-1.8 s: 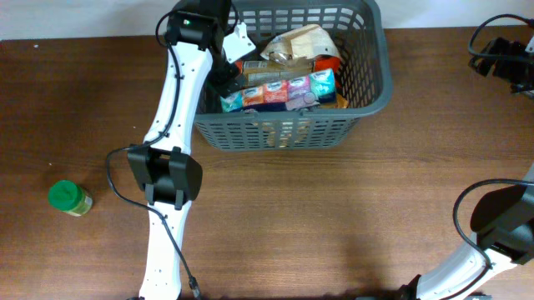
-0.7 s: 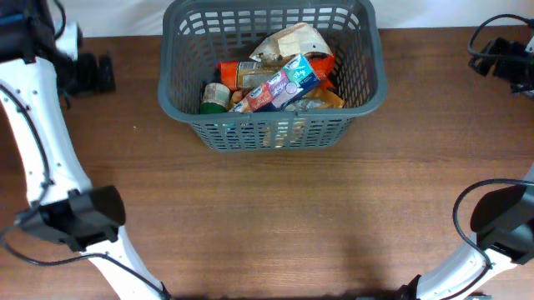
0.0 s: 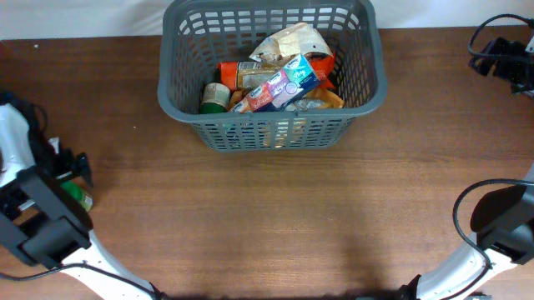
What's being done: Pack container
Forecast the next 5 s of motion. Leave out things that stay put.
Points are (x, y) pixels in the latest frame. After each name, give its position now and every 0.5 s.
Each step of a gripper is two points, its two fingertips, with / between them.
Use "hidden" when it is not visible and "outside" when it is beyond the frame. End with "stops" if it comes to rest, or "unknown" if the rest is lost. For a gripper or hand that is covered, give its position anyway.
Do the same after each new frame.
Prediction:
green-lidded jar: (73, 197) (73, 198) (77, 197) (94, 174) (167, 101) (239, 27) hidden (214, 71) stops
robot's left gripper: (49, 200)/(93, 183) (52, 209)/(88, 188) (67, 205)/(85, 195) (64, 175)/(80, 165) (139, 11)/(159, 24) (223, 16)/(239, 34) (211, 34)/(228, 48) (187, 22)/(227, 45) (17, 48)/(78, 40) (6, 77)/(58, 60) (7, 77)/(59, 59)
robot's right gripper: (474, 62)/(512, 81) (474, 62)/(512, 81) (474, 62)/(512, 81) (474, 62)/(512, 81) (474, 62)/(512, 81) (474, 62)/(512, 81) (474, 62)/(512, 81) (474, 62)/(512, 81) (474, 62)/(512, 81) (474, 62)/(512, 81) (396, 49)/(441, 49)

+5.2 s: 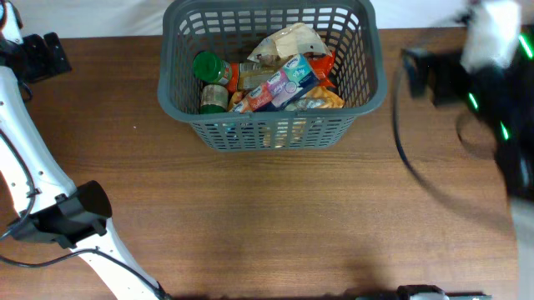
robot's left gripper: (8, 77)/(59, 59) (9, 77)/(60, 59) (9, 77)/(60, 59) (9, 77)/(60, 59) (14, 74)/(65, 57) (81, 95)/(144, 92) (102, 143)/(164, 145) (144, 188)/(191, 190) (148, 191)/(193, 194) stops
robot's right gripper: (409, 56)/(468, 44) (399, 181)/(449, 178) (392, 191)/(439, 189) (387, 196)/(431, 193) stops

